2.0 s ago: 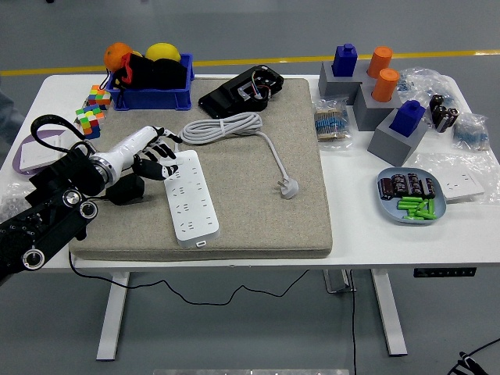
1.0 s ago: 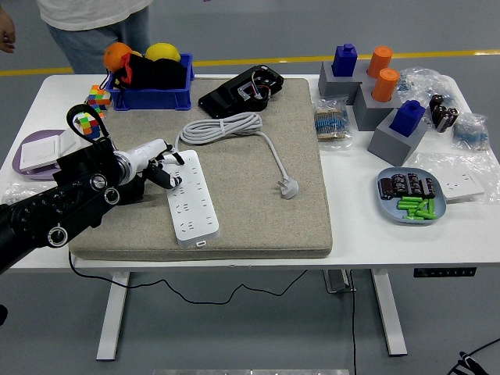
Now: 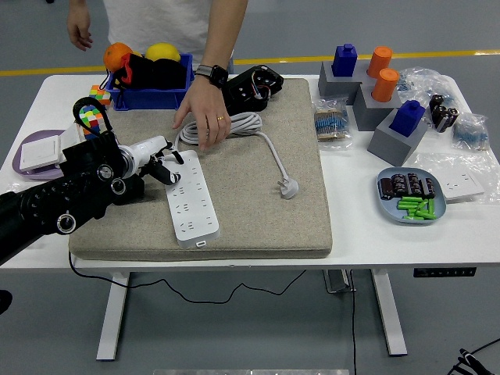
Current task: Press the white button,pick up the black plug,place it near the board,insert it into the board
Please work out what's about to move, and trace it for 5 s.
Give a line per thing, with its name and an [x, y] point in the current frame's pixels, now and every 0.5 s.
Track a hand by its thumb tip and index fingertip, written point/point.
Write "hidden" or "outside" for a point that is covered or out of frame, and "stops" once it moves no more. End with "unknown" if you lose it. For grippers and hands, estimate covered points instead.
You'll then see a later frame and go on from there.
black plug adapter: [126, 189] [126, 189] [126, 189] [126, 189] [126, 189] [126, 189] [129, 191] [132, 187] [146, 167] [163, 168] [168, 179]
left robot hand: [179, 177]/[183, 162] [180, 174]/[184, 160] [179, 162]/[182, 146] [139, 163]/[142, 143] [119, 190]/[123, 164] [123, 202]/[127, 179] [128, 201]/[129, 180] [131, 195]/[134, 174] [144, 174]/[148, 153] [162, 176]/[167, 155] [168, 187]/[173, 165]
human hand on the left: [90, 39]/[87, 47] [110, 37]/[107, 44] [113, 42]/[109, 49] [117, 40]/[113, 47] [119, 38]/[114, 46] [117, 37]/[113, 45] [120, 39]/[115, 46] stops
human hand on the right: [174, 127]/[202, 149] [177, 149]/[204, 170] [174, 150]/[205, 170] stops

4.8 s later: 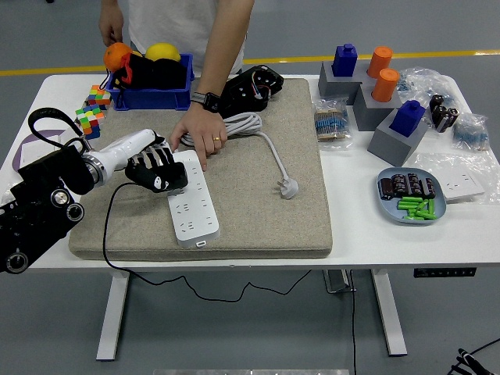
black plug adapter: [168, 177] [169, 182] [168, 186] [170, 187] [174, 189] [177, 186] [176, 189] stops
left robot hand: [167, 184]/[173, 163] [169, 191]/[174, 168] [168, 195]/[172, 172] [169, 197]/[174, 173] [176, 199]/[180, 174] [180, 196]/[186, 171] [179, 199]/[183, 175] [178, 201]/[183, 174] [176, 191]/[189, 167] [167, 172]/[171, 141] [172, 169]/[177, 153]

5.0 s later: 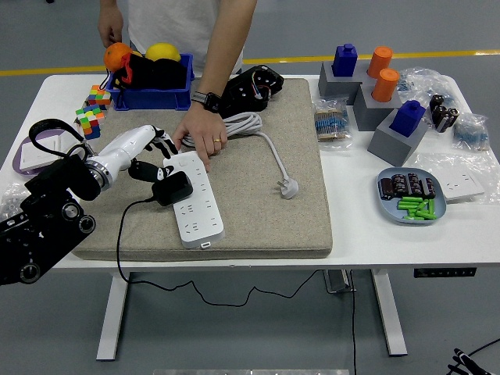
left robot hand: [172, 169]/[177, 153] [177, 177]/[186, 132] [187, 180]/[191, 173] [192, 175]/[189, 162] [166, 155]/[159, 121] [135, 136]/[108, 85] [68, 111]/[39, 78] [23, 98]/[0, 83] [23, 104]/[0, 90] outside outside
human hand on the left: [121, 40]/[115, 47] [123, 41]/[118, 48] [123, 41]/[118, 48] [123, 41]/[118, 48] [111, 36]/[107, 44] outside outside outside outside outside outside
human hand on the right: [176, 152]/[208, 172] [176, 152]/[208, 172] [176, 152]/[208, 172] [176, 152]/[208, 172] [175, 152]/[209, 170] [183, 111]/[219, 126] outside outside outside outside outside

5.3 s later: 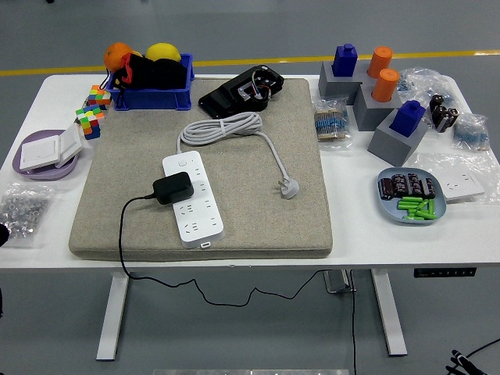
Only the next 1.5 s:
left robot hand: [7, 230]/[0, 219] [9, 221]/[0, 211] [11, 221]/[0, 211] [6, 219]/[0, 209]

